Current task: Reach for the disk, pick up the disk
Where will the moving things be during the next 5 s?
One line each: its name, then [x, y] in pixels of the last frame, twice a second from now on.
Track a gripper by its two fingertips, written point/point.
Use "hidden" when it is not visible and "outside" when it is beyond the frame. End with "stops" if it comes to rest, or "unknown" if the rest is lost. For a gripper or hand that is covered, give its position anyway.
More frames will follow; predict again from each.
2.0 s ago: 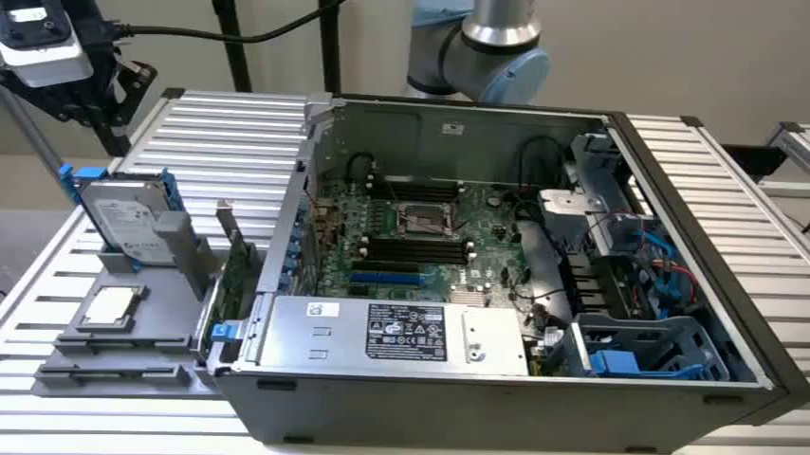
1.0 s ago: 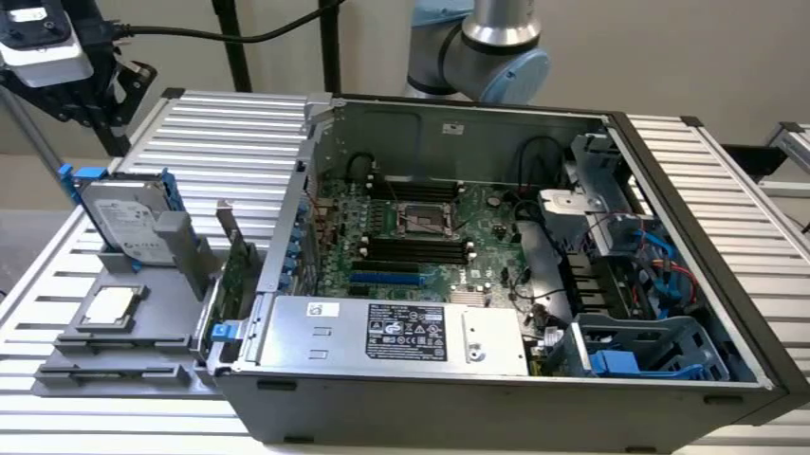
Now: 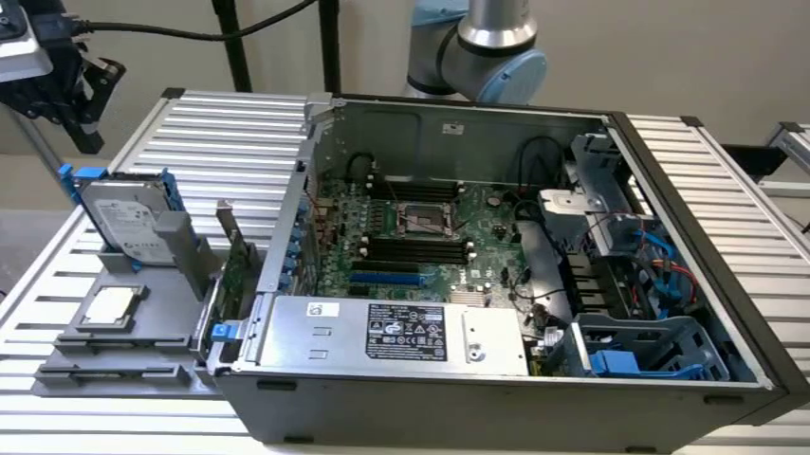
black robot gripper: [91, 152]/[97, 148] [76, 145]/[82, 142] stops

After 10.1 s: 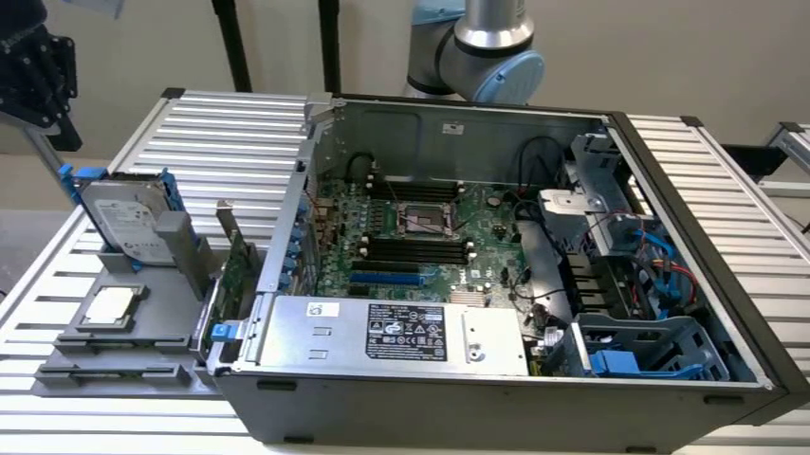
black robot gripper: [70, 149]/[75, 144] [65, 155]/[77, 141] [66, 162]/[81, 143] [70, 169]/[85, 149] [74, 177]/[88, 155] [77, 182]/[91, 159] [79, 185]/[94, 161] [81, 189]/[96, 163] [83, 194]/[98, 167] [86, 199]/[100, 170] [89, 204]/[102, 174]

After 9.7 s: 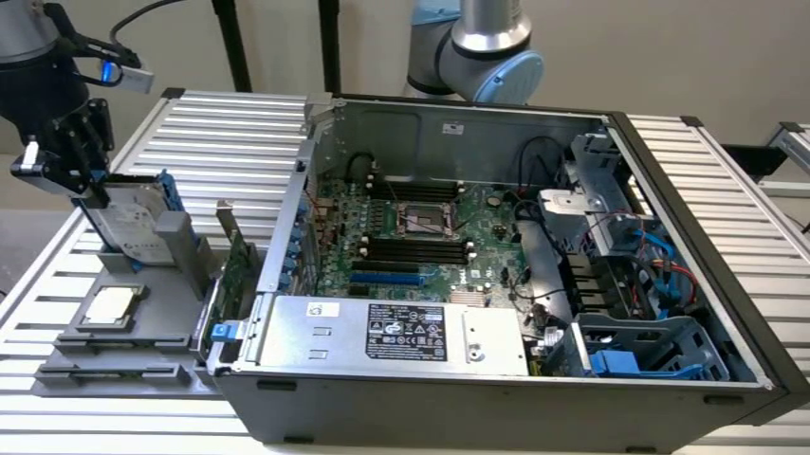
hard disk in blue caddy: [134, 220] [134, 220] [134, 220] [134, 220] [134, 220] [134, 220] [134, 220] [133, 217] [131, 213] [127, 204] [124, 195]
black robot gripper: [97, 207]/[104, 188] [98, 207]/[104, 190] [98, 207]/[104, 191] [99, 206]/[104, 192] [99, 206]/[104, 192] [99, 206]/[104, 192] [99, 206]/[104, 192] [97, 205]/[103, 191] [95, 200]/[100, 186] [90, 191]/[95, 177] [84, 180]/[89, 166]

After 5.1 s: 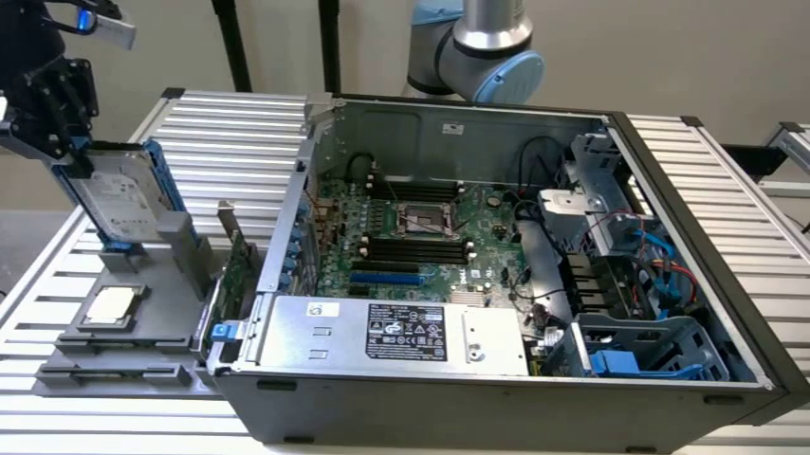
hard disk in blue caddy: [123, 193] [117, 178] [112, 162] [118, 145] [131, 128] [149, 112] [166, 97] [183, 83] [203, 74] [226, 73] [249, 73]
black robot gripper: [82, 178]/[87, 164] [74, 161]/[79, 147] [66, 143]/[73, 129] [72, 123]/[78, 109] [84, 103]/[91, 89] [102, 85]/[107, 71] [119, 67]/[124, 54] [136, 49]/[141, 36] [156, 38]/[160, 25] [180, 37]/[183, 24] [204, 36]/[207, 23]

